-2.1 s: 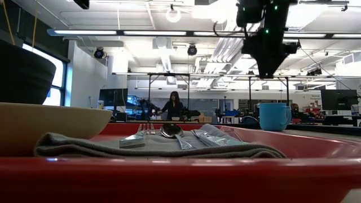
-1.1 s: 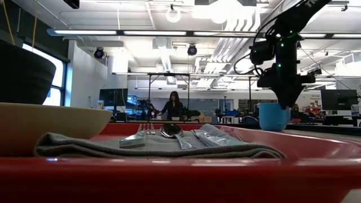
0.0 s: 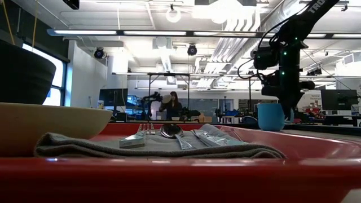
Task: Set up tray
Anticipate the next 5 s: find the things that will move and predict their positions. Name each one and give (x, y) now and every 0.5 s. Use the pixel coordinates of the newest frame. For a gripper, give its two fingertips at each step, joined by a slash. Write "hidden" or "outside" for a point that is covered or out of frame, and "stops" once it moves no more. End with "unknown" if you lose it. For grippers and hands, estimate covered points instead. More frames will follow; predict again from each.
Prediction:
blue mug: (272, 117) (234, 97) (166, 54) (155, 55) (171, 55) (171, 31) (175, 29) (139, 40) (94, 55) (48, 70) (27, 98)
robot's left gripper: outside outside outside (113, 27)/(111, 27) (143, 25)/(129, 28) (153, 14)/(141, 15) (147, 14)/(144, 14) (126, 39)/(123, 39) (65, 53)/(62, 53) (25, 47)/(21, 47) outside
robot's right gripper: (288, 114)/(290, 114) (257, 99)/(258, 99) (193, 60)/(193, 60) (179, 56)/(179, 57) (200, 57)/(199, 58) (201, 38)/(199, 40) (197, 37)/(194, 42) (202, 21)/(199, 24) (224, 27)/(222, 30) (253, 50)/(251, 54) (251, 33)/(249, 41)

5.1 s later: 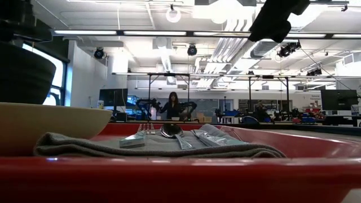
red tray: (161, 164) (161, 164) (161, 164) (161, 164) (161, 164) (161, 164) (161, 164) (162, 163) (163, 162) (170, 153) (181, 145)
black bowl: (3, 82) (3, 82) (3, 82) (3, 82) (3, 82) (3, 82) (3, 82) (4, 82) (5, 81) (39, 84) (103, 92)
beige plate: (23, 127) (23, 127) (23, 127) (23, 127) (23, 127) (23, 127) (23, 127) (24, 127) (26, 127) (53, 126) (98, 124)
gray cloth napkin: (160, 145) (160, 145) (160, 145) (160, 145) (160, 145) (160, 145) (160, 145) (165, 145) (169, 144) (212, 137) (243, 132)
silver fork: (139, 136) (139, 136) (139, 136) (139, 136) (139, 136) (139, 136) (139, 136) (142, 136) (145, 135) (174, 132) hidden
silver spoon: (176, 135) (176, 135) (176, 135) (176, 135) (176, 135) (176, 135) (176, 135) (178, 135) (180, 135) (205, 131) (226, 128)
silver knife: (214, 139) (214, 139) (214, 139) (214, 139) (214, 139) (214, 139) (214, 139) (216, 138) (218, 138) (244, 135) (265, 133)
robot's right gripper: (252, 31)/(250, 40) (259, 25)/(256, 35) (259, 25)/(256, 35) (257, 26)/(254, 35) (245, 32)/(246, 39) (209, 79)/(211, 81) (214, 112)/(216, 112) (212, 121)/(215, 120) (213, 134)/(217, 130) (228, 134)/(231, 129) (244, 132)/(245, 125)

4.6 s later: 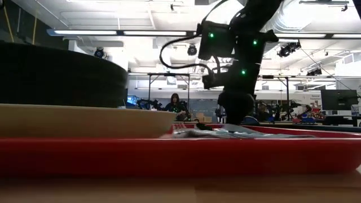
red tray: (172, 151) (183, 144) (183, 144) (183, 144) (183, 144) (183, 144) (183, 144) (183, 144) (185, 143) (190, 140) (195, 137)
black bowl: (48, 85) (117, 94) (117, 94) (118, 94) (118, 94) (118, 94) (118, 94) (118, 94) (123, 95) (136, 97) (148, 100)
beige plate: (59, 125) (108, 123) (109, 123) (109, 123) (109, 123) (109, 123) (109, 123) (109, 123) (116, 123) (132, 122) (148, 121)
gray cloth napkin: (223, 135) (248, 131) (249, 131) (249, 131) (249, 131) (249, 131) (249, 131) (249, 131) (250, 131) stops
silver spoon: (212, 130) (230, 128) (230, 128) (231, 128) (231, 128) (231, 128) (231, 128) (231, 128) (232, 128) (236, 127) (240, 127)
silver knife: (251, 135) (268, 132) (269, 132) (269, 132) (269, 132) (269, 132) (269, 132) (269, 132) (269, 132) hidden hidden
robot's left gripper: outside outside (15, 13)/outside outside outside outside outside outside outside outside (44, 136)/(29, 145)
robot's right gripper: (232, 134)/(233, 128) (245, 131)/(246, 124) (248, 91)/(251, 90) (270, 42)/(272, 46) (297, 30)/(295, 39) (329, 18)/(320, 30) (322, 20)/(314, 30) (321, 20)/(313, 30) stops

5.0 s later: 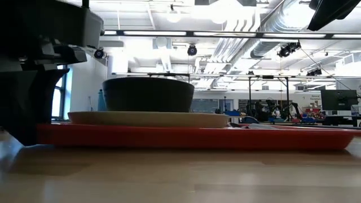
red tray: (195, 137) (191, 137) (188, 137) (183, 137) (179, 138) (178, 138) (178, 138) (178, 138) (176, 137) stops
black bowl: (148, 100) (147, 101) (145, 102) (144, 102) (142, 101) stops
beige plate: (148, 121) (147, 122) (146, 122) (144, 122) (142, 122) stops
gray cloth napkin: (251, 129) (249, 129) (248, 129) (247, 129) (246, 129) (245, 129) stops
robot's left gripper: (44, 136)/(29, 145) (51, 130)/(38, 138) (48, 141)/(35, 150) (33, 132)/(13, 141) (26, 114)/(6, 121) (36, 134)/(19, 143) (34, 136)/(17, 145) (39, 129)/(23, 137) (40, 125)/(25, 133) (36, 116)/outside (22, 72)/outside
robot's right gripper: (319, 19)/(312, 30) (319, 19)/(312, 30) (319, 19)/(312, 29) (326, 25)/(318, 36) (341, 43)/(330, 54) (341, 42)/(330, 53) (340, 42)/(330, 53) (330, 37)/(320, 48) (333, 36)/(322, 48) (337, 36)/(325, 48) outside/(336, 72)

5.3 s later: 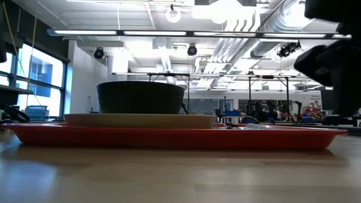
robot's left gripper: (3, 61)/outside outside (17, 125)/outside (36, 132)/(20, 144) (32, 134)/(15, 146) (34, 85)/(13, 90) (107, 8)/(106, 10) (148, 20)/(147, 18) (158, 9)/(157, 7) (130, 30)/(129, 29) (101, 34)/(100, 33)
robot's right gripper: outside/(347, 117) (341, 118)/(318, 120) (350, 146)/(328, 145) (334, 144)/(316, 142) (337, 149)/(318, 145) (355, 77)/(332, 87) (263, 7)/(259, 13) (242, 17)/(242, 17) (248, 26)/(248, 27) (260, 32)/(260, 32) (267, 43)/(267, 43)

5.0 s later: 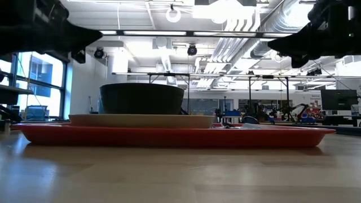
robot's left gripper: (102, 33)/(101, 32) (95, 38)/(94, 37) (94, 44)/(93, 43) (94, 49)/(93, 48) (96, 57)/(93, 55) (93, 55)/(91, 54) (90, 67)/(88, 66) (93, 54)/(88, 51) (93, 67)/(89, 65) stops
robot's right gripper: (267, 44)/(267, 44) (273, 41)/(273, 42) (280, 41)/(280, 41) (283, 43)/(283, 43) (278, 52)/(278, 52) stops

